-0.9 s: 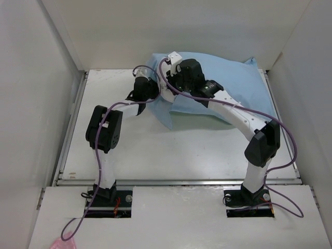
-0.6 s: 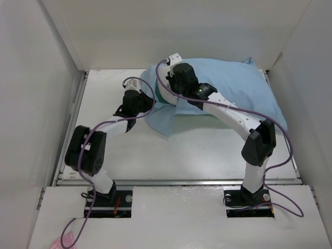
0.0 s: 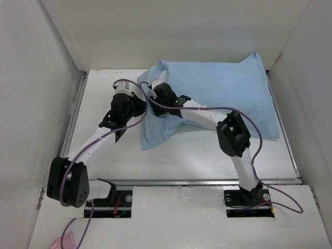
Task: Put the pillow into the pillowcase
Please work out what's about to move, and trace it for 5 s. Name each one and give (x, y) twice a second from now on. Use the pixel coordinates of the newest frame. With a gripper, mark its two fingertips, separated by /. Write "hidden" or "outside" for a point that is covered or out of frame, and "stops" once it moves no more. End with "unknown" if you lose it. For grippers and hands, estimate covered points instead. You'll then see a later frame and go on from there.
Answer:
white pillow: (211, 96) (209, 97) (198, 103) (190, 106) (190, 106) (190, 106) (191, 104) (191, 105) (190, 105) (190, 105) (188, 92)
blue and green pillowcase: (211, 98) (207, 99) (195, 105) (184, 107) (184, 107) (184, 107) (186, 106) (184, 108) (184, 107) (184, 107) (186, 93)
robot's left gripper: (146, 103)/(147, 103) (144, 101)/(145, 101) (133, 107)/(134, 107) (139, 90)/(141, 89) (123, 108)/(134, 103) (129, 106)/(129, 106) (138, 90)/(152, 86) (117, 85)/(135, 78) (101, 94)/(114, 84) (121, 93)/(129, 86) (125, 47)/(125, 46)
robot's right gripper: (154, 111)/(161, 107) (150, 91)/(162, 79) (165, 104)/(171, 100) (153, 111)/(154, 110) (157, 109)/(164, 105) (164, 112)/(172, 108) (167, 113)/(176, 109) (206, 79)/(224, 81) (229, 63)/(244, 68) (218, 67)/(228, 71) (227, 43)/(227, 43)

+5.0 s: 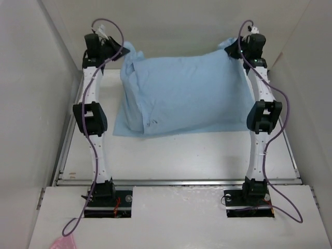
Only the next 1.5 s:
white pillow: (188, 93) (191, 59) (189, 86) (188, 102)
blue and green pillowcase: (186, 94) (189, 59) (188, 86) (188, 102)
robot's left gripper: (127, 50)/(128, 50) (107, 66)/(108, 66) (90, 110)/(102, 95) (85, 104)/(98, 88)
robot's right gripper: (225, 48)/(225, 48) (252, 49)/(259, 50) (264, 90)/(279, 99) (253, 90)/(268, 100)

